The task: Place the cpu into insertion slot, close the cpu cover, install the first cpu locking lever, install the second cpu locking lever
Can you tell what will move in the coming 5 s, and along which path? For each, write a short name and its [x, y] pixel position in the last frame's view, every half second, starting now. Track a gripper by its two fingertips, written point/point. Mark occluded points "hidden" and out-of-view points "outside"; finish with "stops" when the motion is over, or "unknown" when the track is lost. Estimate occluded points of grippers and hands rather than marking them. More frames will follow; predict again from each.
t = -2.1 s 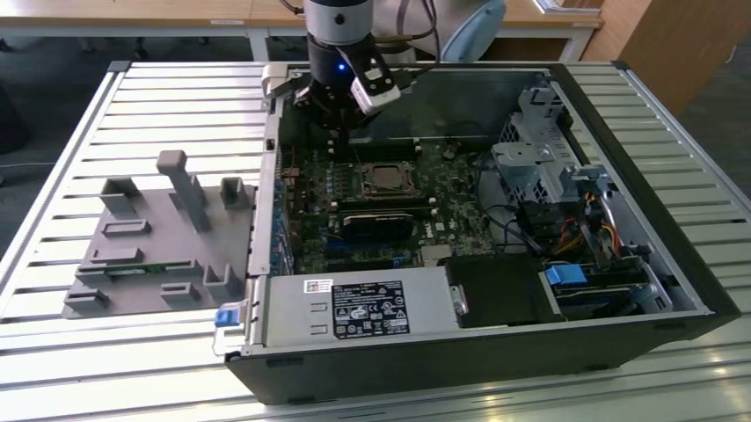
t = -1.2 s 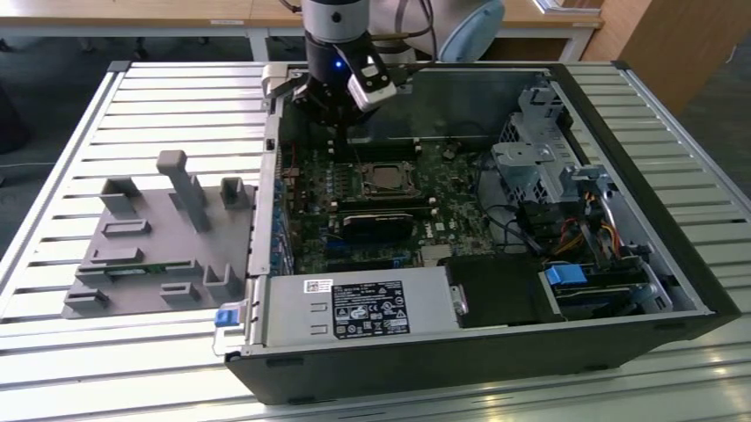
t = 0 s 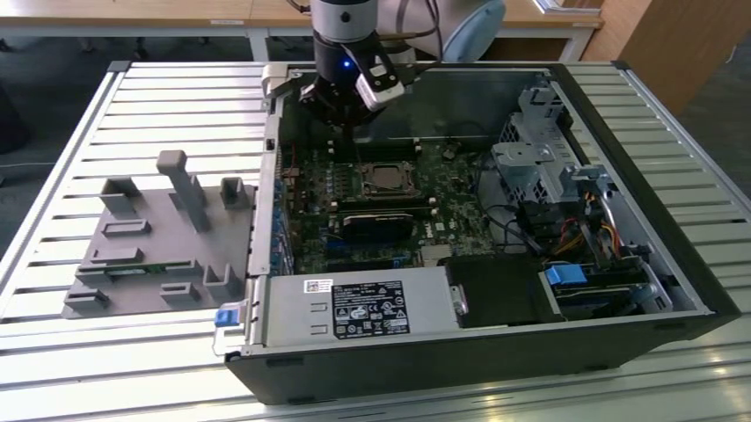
metal cpu locking lever: [357, 149] [363, 148] [377, 152] [381, 154] stops
gripper: [348, 150]/[347, 150] [356, 150]/[356, 150] [367, 150]/[367, 150] [370, 150]/[370, 150] [371, 151]/[370, 151] [375, 152]/[374, 152] [378, 153]/[378, 153] [379, 155]/[379, 155] stops

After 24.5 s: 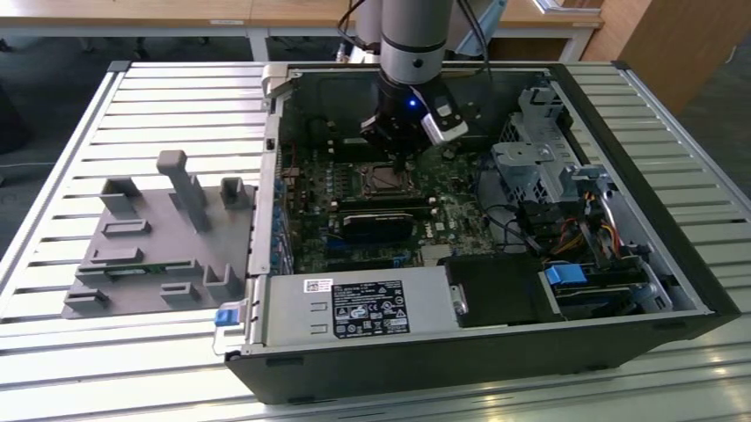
gripper: [398, 175]/[397, 175] [398, 172]/[398, 172] [400, 165]/[399, 165] [400, 168]/[400, 168] [402, 174]/[401, 174] [402, 180]/[402, 180] [403, 187]/[403, 187] [401, 191]/[401, 191] [394, 192]/[394, 192] [387, 193]/[386, 193] [384, 195]/[384, 195]

